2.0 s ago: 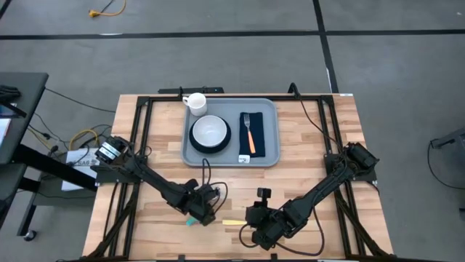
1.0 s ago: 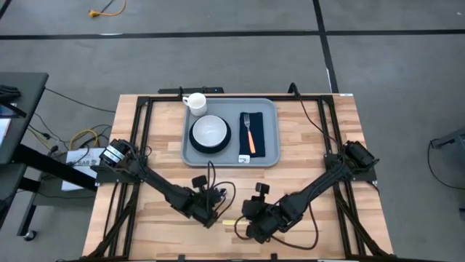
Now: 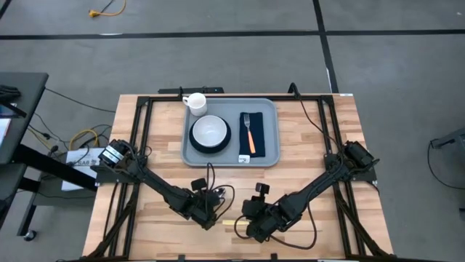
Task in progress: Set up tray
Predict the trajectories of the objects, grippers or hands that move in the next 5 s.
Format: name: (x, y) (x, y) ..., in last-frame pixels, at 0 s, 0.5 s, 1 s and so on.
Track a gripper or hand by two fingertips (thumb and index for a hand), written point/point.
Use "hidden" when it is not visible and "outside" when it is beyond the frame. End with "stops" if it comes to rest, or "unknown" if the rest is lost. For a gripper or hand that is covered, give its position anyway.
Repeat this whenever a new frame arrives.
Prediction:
teal-handled spoon: (208, 207) (207, 207) (208, 207) (209, 207) (209, 207) (208, 207) (207, 207) (210, 202) (215, 197) (219, 195) (220, 194)
robot's left gripper: (213, 197)/(215, 204) (211, 195)/(212, 203) (209, 196)/(211, 203) (211, 196)/(213, 204) (213, 199)/(215, 207) (210, 199)/(213, 206) (211, 199)/(213, 205) (214, 200)/(214, 201) (221, 195)/(221, 196) stops
robot's right gripper: (244, 207)/(245, 204) (244, 207)/(245, 204) (244, 208)/(245, 204) (244, 208)/(245, 204) (244, 208)/(245, 204) (244, 208)/(245, 205) (244, 208)/(245, 205) (241, 207)/(241, 204) (238, 203)/(239, 199) (239, 191)/(241, 188) (241, 192)/(243, 188)

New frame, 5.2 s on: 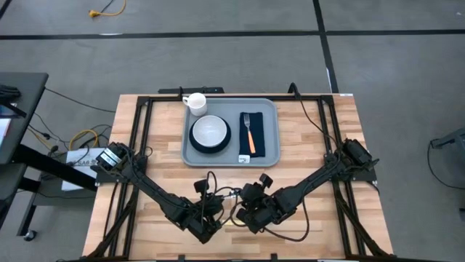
teal-handled spoon: (221, 194) (221, 194) (224, 193) (235, 186) (248, 173) (252, 160) (250, 146) (249, 142) (246, 139) (244, 135) (244, 134)
human hand: outside outside outside outside outside outside outside (270, 248)/(279, 239) (265, 243)/(273, 233) (258, 236)/(267, 227) (257, 231)/(266, 222)
robot's left gripper: (223, 197)/(223, 198) (224, 197)/(224, 198) (223, 197)/(223, 198) (223, 199)/(224, 202) (222, 202)/(223, 204) (221, 202)/(222, 205) (217, 192)/(217, 195) (214, 182)/(214, 185) (208, 162)/(207, 165) (192, 148)/(192, 151) (194, 149)/(194, 151)
robot's right gripper: (240, 194)/(244, 188) (238, 191)/(240, 188) (237, 191)/(237, 191) (249, 181)/(249, 181) (259, 164)/(259, 164) (259, 147)/(259, 147) (256, 127)/(256, 127) (249, 121)/(249, 121) (247, 115)/(247, 115) (243, 117)/(243, 117) (242, 113)/(242, 113)

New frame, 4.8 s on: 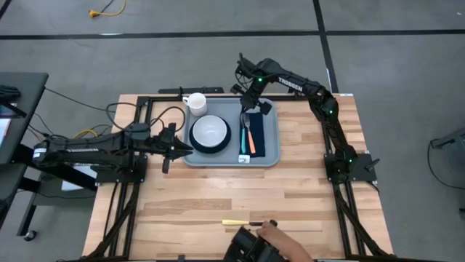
human hand: (256, 231)/(265, 222) (257, 231)/(267, 221) (257, 232)/(267, 221) (256, 233)/(268, 221) (255, 234)/(269, 221) (254, 234)/(271, 222) (261, 239)/(273, 236) outside outside outside outside
robot's right gripper: (242, 114)/(242, 114) (244, 119)/(244, 119) (242, 118)/(242, 118) (242, 117)/(242, 117) (241, 116)/(241, 116) (241, 117)/(240, 115) (242, 109)/(241, 107) (251, 116)/(252, 114) (246, 121)/(246, 119) (247, 128)/(247, 126) (255, 128)/(256, 125)

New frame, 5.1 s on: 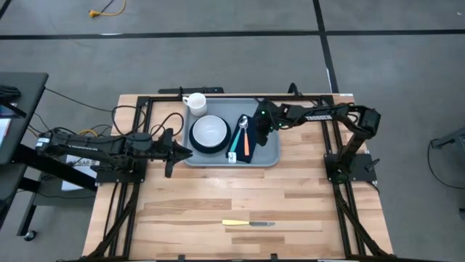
teal-handled spoon: (239, 135) (239, 135) (239, 135) (238, 135) (241, 134) (248, 133) stops
orange-handled fork: (246, 135) (246, 135) (246, 135) (245, 135) (248, 135) (256, 133) stops
dark folded napkin: (245, 138) (245, 138) (245, 138) (244, 138) (247, 138) (254, 137) stops
robot's right gripper: (255, 130)/(256, 128) (250, 137)/(251, 135) (252, 138)/(252, 136) (249, 143)/(250, 141) (256, 143)/(257, 140) (261, 136)/(262, 133) (257, 131)/(258, 129) (257, 131)/(259, 128) (254, 136)/(258, 131) stops

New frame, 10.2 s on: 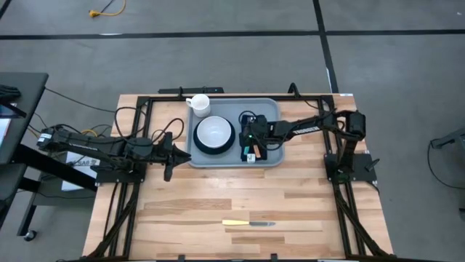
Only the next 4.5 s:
robot's right gripper: (252, 139)/(254, 139) (252, 140)/(254, 140) (252, 140)/(255, 140) (251, 140)/(256, 140) (250, 139)/(257, 138) (250, 138)/(258, 137) (248, 135)/(257, 133) (246, 132)/(254, 130) (247, 131)/(254, 129) (250, 126)/(252, 126)

